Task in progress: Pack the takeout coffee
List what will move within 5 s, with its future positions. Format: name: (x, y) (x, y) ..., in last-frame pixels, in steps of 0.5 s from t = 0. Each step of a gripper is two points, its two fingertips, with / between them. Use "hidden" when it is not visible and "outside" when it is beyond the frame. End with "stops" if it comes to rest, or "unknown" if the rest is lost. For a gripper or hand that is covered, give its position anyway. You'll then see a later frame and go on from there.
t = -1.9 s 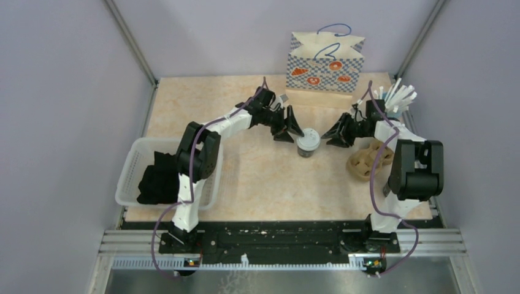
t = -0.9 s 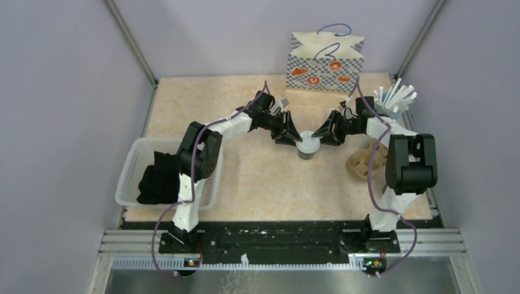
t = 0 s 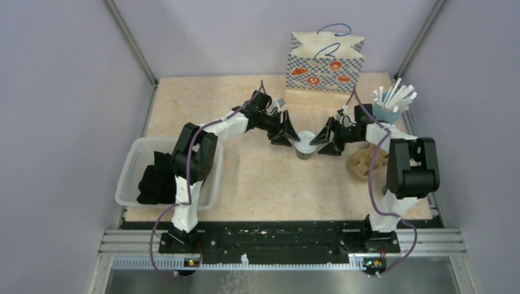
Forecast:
dark coffee cup with white lid: (305, 145) (305, 145) (305, 144) (305, 144) (304, 144) (304, 144) (304, 143) (305, 143) (314, 145) (321, 145) (324, 145)
robot's left gripper: (292, 145)/(300, 140) (291, 147)/(297, 143) (288, 147)/(298, 141) (291, 144)/(299, 139) (291, 145)/(298, 140) (291, 145)/(298, 141) (289, 142)/(301, 134) (292, 144)/(303, 137) (307, 152)/(317, 146) (309, 158)/(323, 151) (288, 131)/(302, 130)
robot's right gripper: (311, 144)/(318, 152) (310, 144)/(317, 152) (311, 143)/(318, 152) (310, 142)/(316, 149) (307, 143)/(314, 153) (306, 149)/(312, 157) (310, 139)/(324, 148) (329, 118)/(349, 126) (339, 125)/(362, 133) (349, 121)/(374, 130) (383, 149)/(404, 161)

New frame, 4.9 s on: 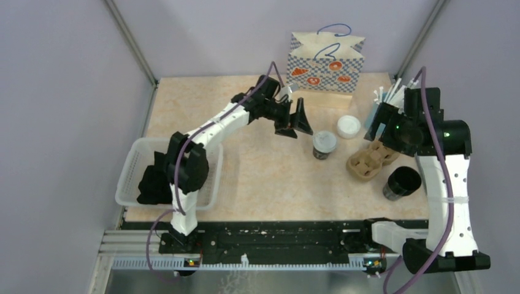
dark paper cup: (402, 182) (402, 182) (402, 182) (402, 182) (402, 182) (402, 183) (403, 184) (410, 180) (424, 158) (345, 163) (317, 171)
robot's left gripper: (297, 136)/(312, 133) (270, 136)/(283, 135) (272, 140)/(284, 138) (272, 140)/(284, 138) (272, 139)/(283, 138) (272, 139)/(283, 138) (272, 140)/(283, 138) (272, 140)/(283, 138) (272, 139)/(284, 138) (259, 140)/(273, 140) (244, 148)/(262, 146)
robot's right gripper: (368, 136)/(393, 146) (388, 167)/(400, 177) (392, 169)/(399, 175) (395, 169)/(399, 172) (396, 170)/(397, 171) (397, 170)/(398, 171) (399, 173)/(399, 173) (405, 169)/(406, 169) (430, 151)/(430, 151) (329, 149)/(329, 149) (303, 170)/(303, 170)

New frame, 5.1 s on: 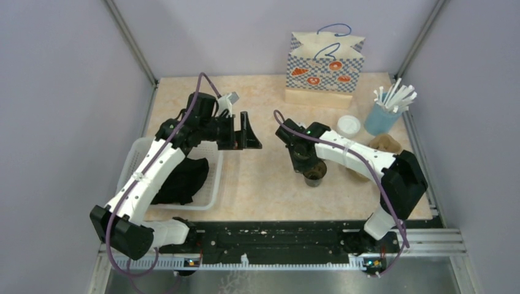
robot's left gripper: (244, 147)/(261, 146) (247, 143)/(265, 140) (254, 141)/(272, 138) stops
robot's right gripper: (302, 171)/(303, 171) (317, 127)/(333, 128) (356, 131)/(362, 137) (356, 131)/(359, 135) (356, 131)/(359, 133) (357, 131)/(358, 132) (357, 132)/(358, 132) (358, 133)/(358, 133) (361, 132)/(361, 132) (362, 132)/(362, 132) (360, 128)/(360, 128)

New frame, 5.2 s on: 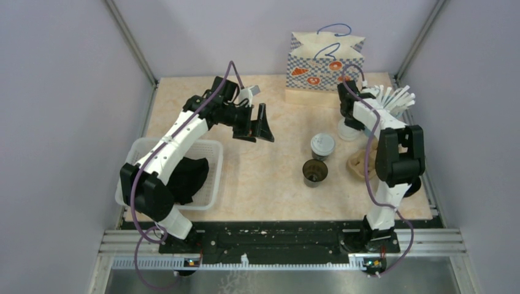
white plastic lid: (349, 128) (348, 128) (347, 128) (346, 128) (345, 128) (345, 128) (345, 128) (344, 128) (329, 116) (291, 121) (284, 129)
robot's left gripper: (257, 141)/(274, 140) (258, 141)/(274, 140) (259, 141)/(275, 140) (259, 141)/(275, 141) (259, 141)/(275, 141) (260, 141)/(276, 141) (260, 142)/(276, 141) (260, 141)/(276, 141) (264, 135)/(281, 130) (271, 119)/(287, 117) (270, 125)/(275, 124)
robot's right gripper: (360, 129)/(360, 129) (358, 130)/(359, 130) (359, 128)/(360, 128) (357, 125)/(357, 125) (360, 122)/(361, 123) (355, 128)/(361, 130) (356, 131)/(359, 131) (356, 129)/(357, 129) (357, 101)/(357, 101) (302, 116)/(302, 116) (296, 122)/(297, 122)

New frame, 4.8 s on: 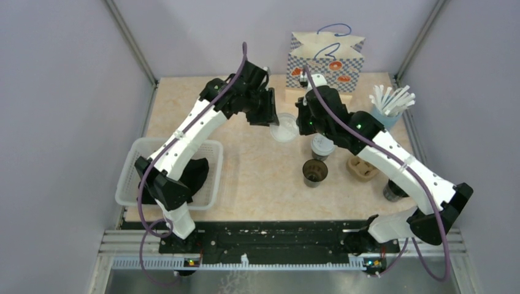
white plastic lid: (284, 128) (284, 131) (281, 117) (278, 104) (276, 95) stops
robot's left gripper: (269, 124)/(278, 123) (272, 127)/(272, 127) (269, 111)/(269, 111) (274, 101)/(274, 101) (274, 101)/(274, 101) (274, 101)/(274, 101) (274, 102)/(274, 102) (274, 101)/(274, 101) (274, 101)/(274, 101) (274, 102)/(274, 102) (273, 110)/(268, 102)
robot's right gripper: (298, 121)/(298, 121) (296, 121)/(296, 121) (313, 109)/(328, 113) (290, 102)/(291, 104) (280, 94)/(279, 95) (275, 93)/(274, 94) stops

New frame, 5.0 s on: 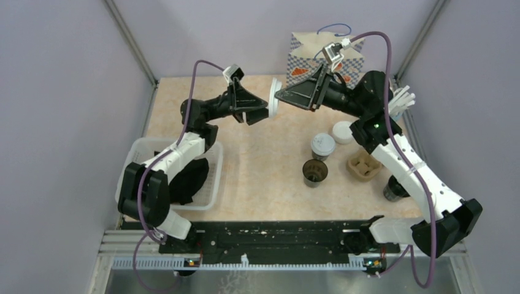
white plastic lid: (275, 97) (309, 135) (318, 168) stops
robot's left gripper: (272, 111)/(267, 102) (260, 137)/(266, 124) (265, 164)/(278, 155) (264, 165)/(277, 158) (264, 163)/(278, 156) (265, 162)/(279, 156) (265, 161)/(279, 155) (265, 161)/(279, 155) (267, 163)/(280, 156) (295, 169)/(309, 163) (298, 171)/(311, 165)
robot's right gripper: (276, 92)/(277, 94) (302, 131)/(318, 131) (309, 166)/(329, 160) (306, 168)/(325, 162) (308, 169)/(327, 164) (307, 168)/(326, 162) (306, 168)/(327, 163) (306, 168)/(327, 163) (312, 155)/(336, 154) (318, 169)/(332, 176) (322, 168)/(331, 174)

